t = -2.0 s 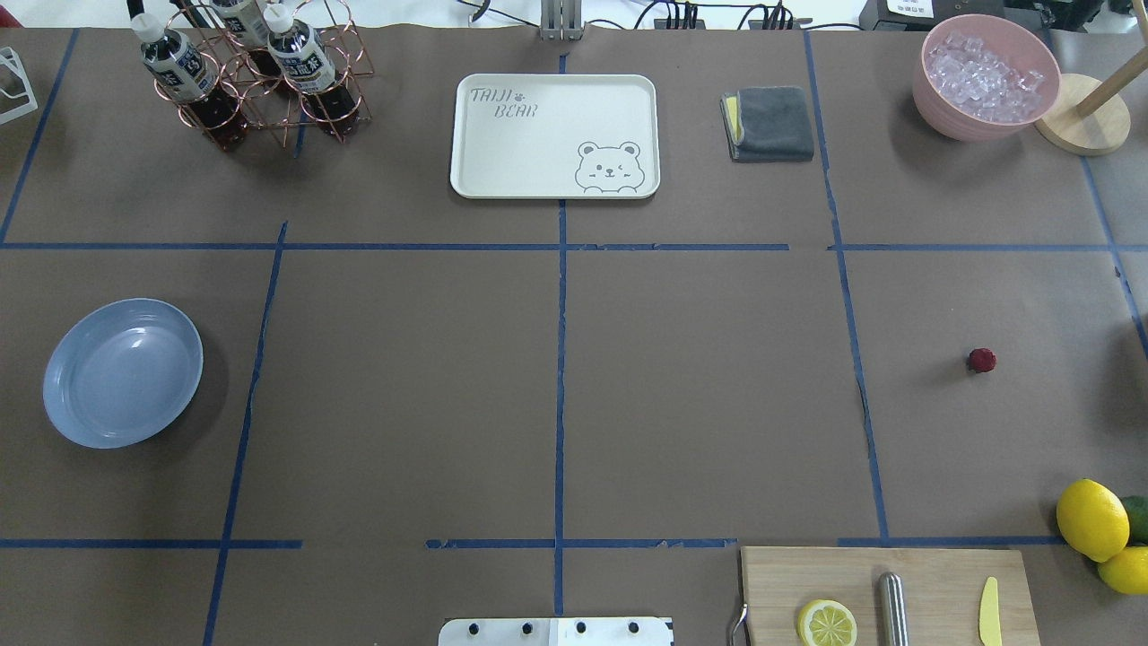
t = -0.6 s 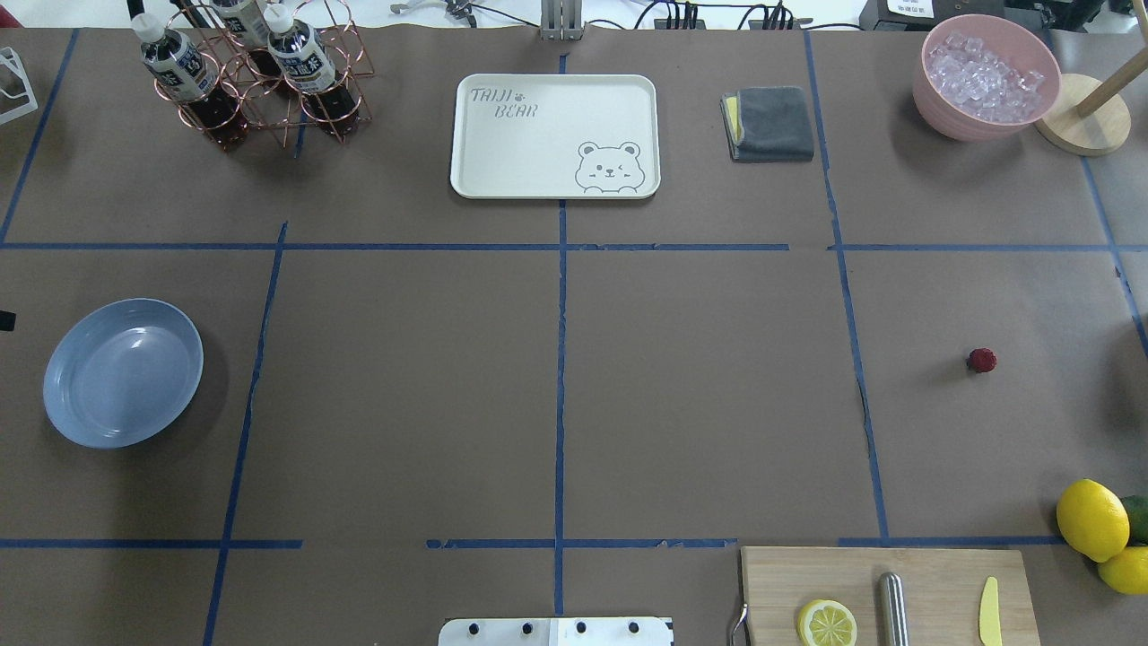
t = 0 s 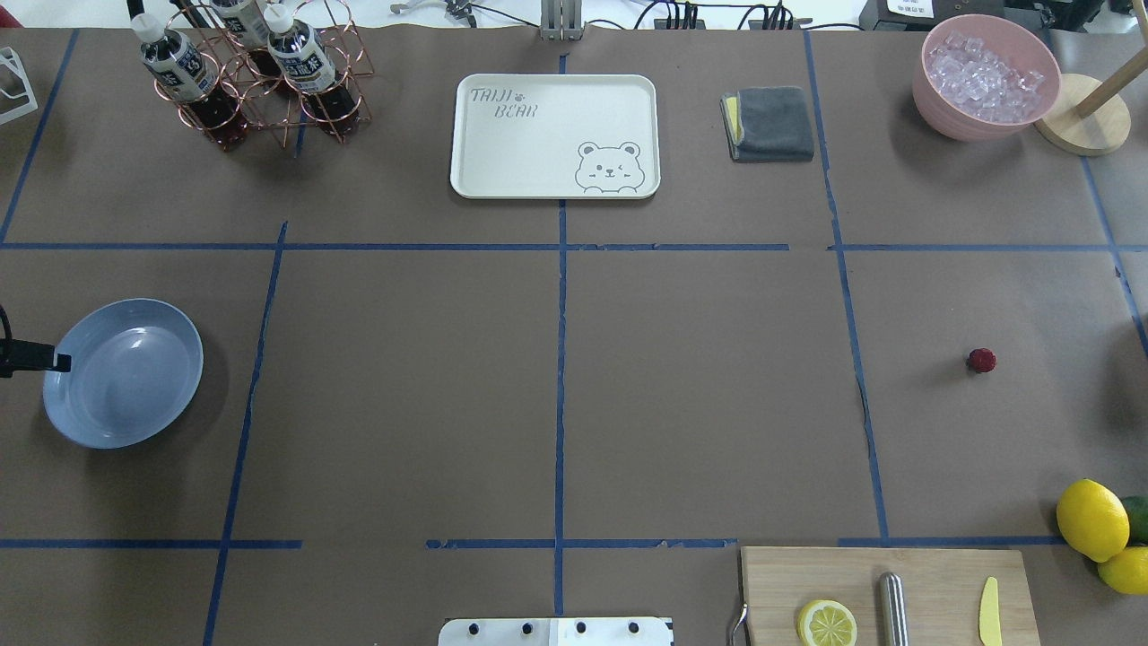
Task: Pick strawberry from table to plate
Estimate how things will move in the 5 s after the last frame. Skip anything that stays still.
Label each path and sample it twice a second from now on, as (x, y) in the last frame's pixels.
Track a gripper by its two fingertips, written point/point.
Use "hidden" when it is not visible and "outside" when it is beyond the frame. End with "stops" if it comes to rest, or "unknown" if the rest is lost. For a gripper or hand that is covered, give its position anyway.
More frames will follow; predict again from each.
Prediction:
blue plate: (124, 373) (124, 373) (124, 373) (130, 363) (137, 353) (193, 288) (341, 238) (501, 298) (569, 352) (562, 364) (561, 364)
robot's left gripper: (12, 367)/(68, 363) (34, 364)/(70, 361) (54, 364)/(68, 363) (58, 365)/(72, 364) (70, 372)/(73, 371) (106, 292)/(109, 291) (264, 251)/(267, 249) (445, 341)/(448, 339) (500, 385)/(503, 384) (490, 390)/(498, 385) (449, 377)/(505, 344)
robot's right gripper: outside outside outside outside outside outside (1074, 232)/(1138, 235) (1032, 301)/(1094, 301) (1001, 323)/(1063, 322) (993, 327)/(1055, 326) (965, 345)/(1026, 340)

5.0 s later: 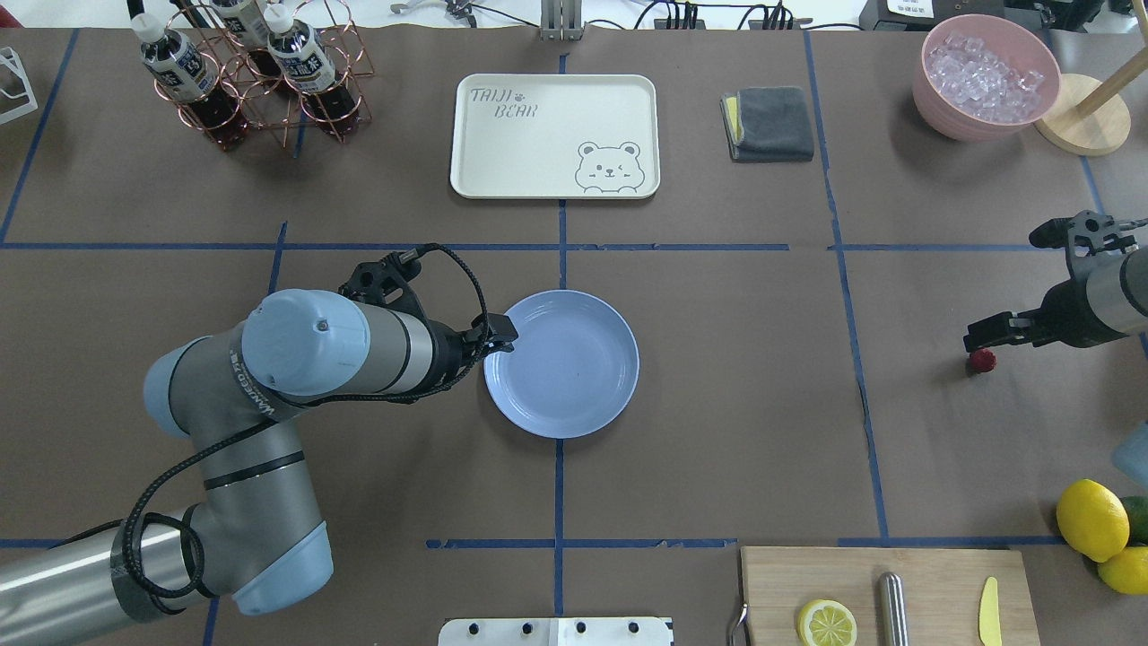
red strawberry: (981, 361) (981, 361) (981, 361) (972, 351) (896, 320) (749, 312) (651, 328) (553, 345) (556, 355) (565, 357) (565, 357)
robot's left gripper: (453, 380)/(506, 348) (438, 365)/(498, 331) (436, 359)/(495, 325) (426, 345)/(486, 310) (332, 282)/(401, 262) (153, 215)/(229, 223) (1, 151)/(79, 175) outside outside outside outside
robot's right gripper: (968, 343)/(1030, 339) (949, 355)/(1010, 348) (959, 358)/(996, 354) (962, 349)/(983, 347) (895, 303)/(917, 302) (720, 304)/(743, 305) (591, 324)/(614, 325) (535, 340)/(557, 341) (541, 350)/(563, 351) (536, 346)/(584, 350) (592, 284)/(668, 291)

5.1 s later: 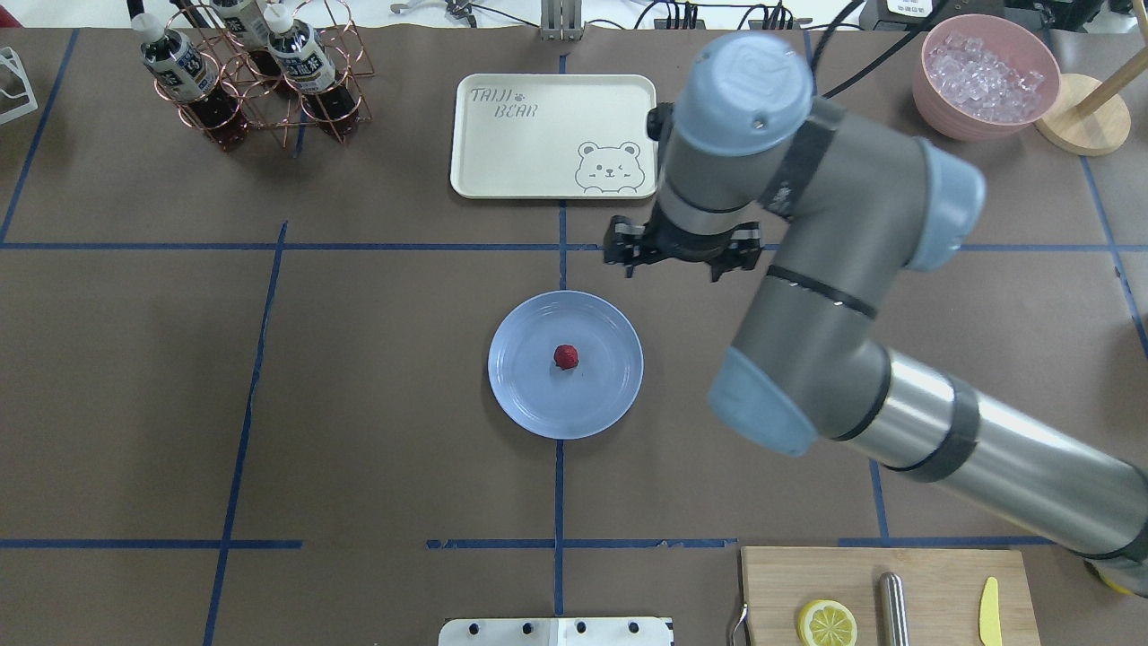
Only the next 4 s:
robot's right gripper: (628, 271)/(706, 275) (861, 203)/(940, 189) (1121, 196)/outside outside outside outside outside stops

